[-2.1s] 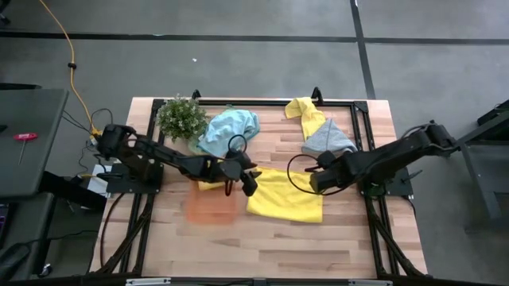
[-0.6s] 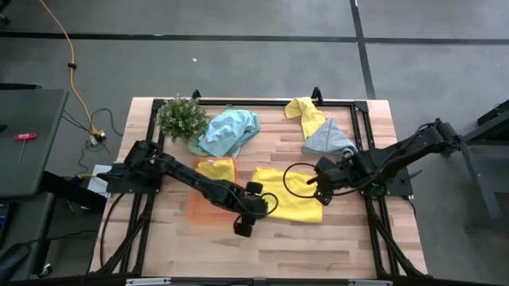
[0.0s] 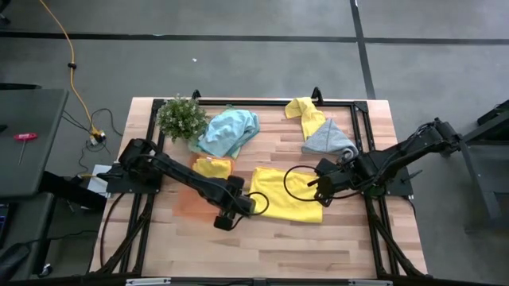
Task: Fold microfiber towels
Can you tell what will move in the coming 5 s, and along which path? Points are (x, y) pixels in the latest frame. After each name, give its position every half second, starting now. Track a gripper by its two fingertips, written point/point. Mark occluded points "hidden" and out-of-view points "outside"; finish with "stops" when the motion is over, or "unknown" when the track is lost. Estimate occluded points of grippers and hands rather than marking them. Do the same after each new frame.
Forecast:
robot's left gripper: (236, 201)/(233, 210) (260, 206)/(257, 215) (257, 208)/(255, 217) (257, 207)/(254, 216) (256, 207)/(254, 216) (255, 208)/(253, 216) (251, 214)/(251, 214) (246, 210)/(246, 211) (257, 190)/(257, 190) (260, 183)/(260, 184) (262, 175)/(262, 179)
robot's right gripper: (317, 189)/(324, 179) (316, 187)/(323, 178) (316, 190)/(322, 179) (320, 208)/(320, 197) (314, 226)/(312, 215) (314, 225)/(315, 217) (315, 221)/(315, 221) (315, 221)/(315, 221) (318, 214)/(318, 214) (316, 211)/(316, 211) (323, 204)/(327, 198)

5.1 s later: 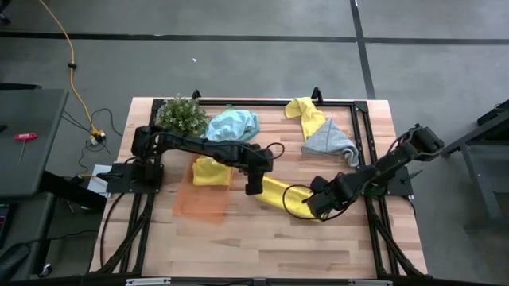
yellow microfiber towel: (288, 198) (288, 198) (288, 198) (287, 199) (287, 201) (286, 203) (291, 202) (295, 201) (300, 200) (298, 200) (294, 199)
robot's left gripper: (262, 172)/(262, 177) (264, 189)/(261, 198) (263, 186)/(260, 195) (257, 191)/(255, 200) (252, 205)/(253, 214) (252, 207)/(252, 216) (252, 206)/(253, 215) (253, 203)/(254, 212) (258, 185)/(258, 195) (262, 202)/(262, 203) (267, 207)/(267, 207)
robot's right gripper: (323, 202)/(329, 194) (312, 218)/(316, 208) (310, 225)/(314, 214) (318, 210)/(322, 199) (321, 201)/(325, 190) (325, 212)/(332, 207) (313, 203)/(321, 202) (313, 202)/(318, 202) (333, 198)/(333, 198) (336, 197)/(336, 197) (310, 202)/(310, 202)

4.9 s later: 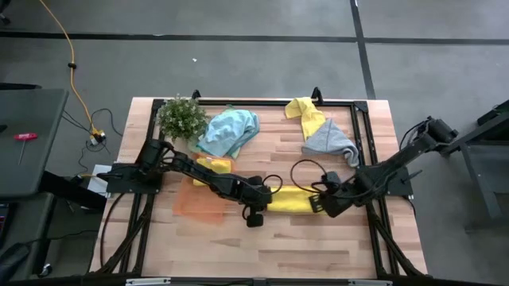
yellow microfiber towel: (296, 199) (287, 198) (285, 198) (285, 199) (285, 199) (285, 199) (285, 195) (284, 189) (276, 182) (226, 178) (192, 181)
robot's left gripper: (266, 207)/(266, 207) (267, 207)/(267, 207) (267, 207)/(267, 207) (261, 203)/(261, 203) (272, 203)/(272, 203) (275, 209)/(275, 209) (270, 206)/(270, 206) (267, 199)/(267, 199) (236, 158)/(236, 158) (210, 131)/(210, 131) (195, 121)/(195, 121)
robot's right gripper: (316, 202)/(316, 202) (282, 199)/(282, 199) (273, 200)/(274, 200) (269, 197)/(278, 194) (302, 200)/(312, 195) (298, 201)/(308, 198) (287, 202)/(297, 201) (294, 195)/(295, 195) (284, 181)/(284, 181) (237, 181)/(237, 181) (197, 178)/(197, 178)

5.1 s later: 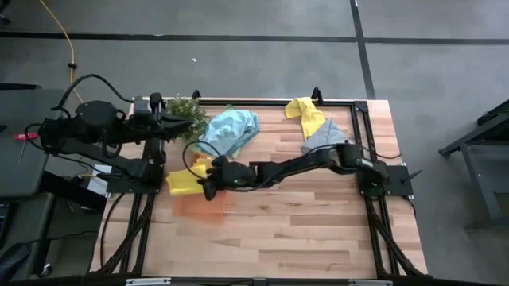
yellow microfiber towel: (186, 182) (200, 189) (204, 190) (207, 192) (208, 192) (208, 192) (209, 192) (209, 193) (206, 198) stops
robot's left gripper: (194, 121)/(194, 121) (190, 120)/(190, 120) (191, 120)/(191, 120) (191, 120)/(191, 120) (195, 129)/(195, 129) (214, 177)/(214, 177) (218, 192)/(218, 192) (216, 195)/(216, 195) (214, 196)/(214, 196) (214, 183)/(214, 183) (225, 160)/(225, 160)
robot's right gripper: (199, 181)/(199, 181) (213, 188)/(213, 188) (214, 191)/(215, 190) (216, 189)/(223, 186) (239, 177)/(245, 168) (286, 176)/(288, 174) (295, 171)/(295, 171) (296, 173)/(296, 173) (296, 173)/(296, 173) (302, 151)/(304, 150) (319, 152)/(327, 148)

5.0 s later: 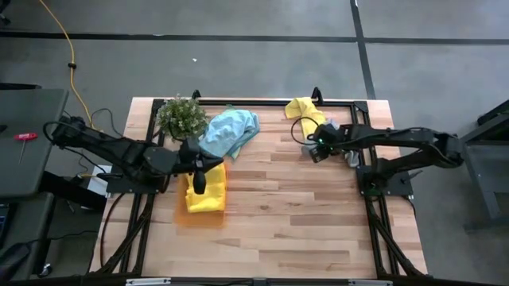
gray microfiber towel: (331, 142) (331, 142) (331, 143) (325, 152) (304, 171) (283, 189) (283, 187) (283, 186) (283, 186) (284, 185) (287, 182)
robot's left gripper: (225, 160)/(225, 160) (230, 162)/(230, 162) (232, 161)/(232, 161) (242, 161)/(242, 161) (261, 186)/(261, 186) (261, 189)/(261, 189) (255, 182)/(256, 189) (243, 191)/(247, 201) (240, 195)/(243, 204) (241, 198)/(241, 199) (247, 182)/(247, 182)
robot's right gripper: (319, 152)/(327, 148) (318, 153)/(326, 150) (318, 147)/(318, 147) (289, 164)/(289, 164) (264, 182)/(264, 182) (263, 182)/(266, 178) (278, 171)/(283, 166) (285, 168)/(290, 163) (285, 168)/(291, 163) (285, 168)/(291, 163) (299, 162)/(305, 157)

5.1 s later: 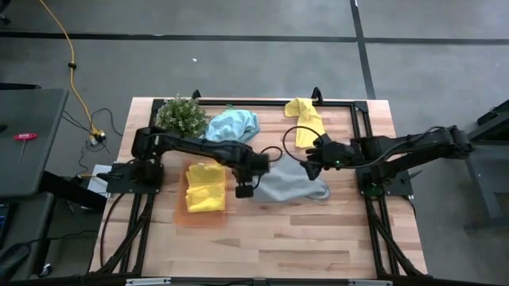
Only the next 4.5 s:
gray microfiber towel: (287, 182) (287, 182) (286, 180) (284, 177) (277, 175) stops
robot's left gripper: (247, 177)/(247, 177) (248, 182)/(248, 182) (248, 182)/(248, 182) (246, 164)/(246, 164) (246, 150)/(246, 150) (252, 176)/(252, 176) (251, 181)/(251, 181) stops
robot's right gripper: (300, 163)/(307, 158) (292, 154)/(300, 149) (287, 158)/(293, 154) (293, 150)/(293, 150) (301, 143)/(301, 143) (278, 151)/(284, 148) (273, 156)/(277, 149) (280, 159)/(279, 150) (274, 153)/(272, 144) (273, 158)/(269, 149)

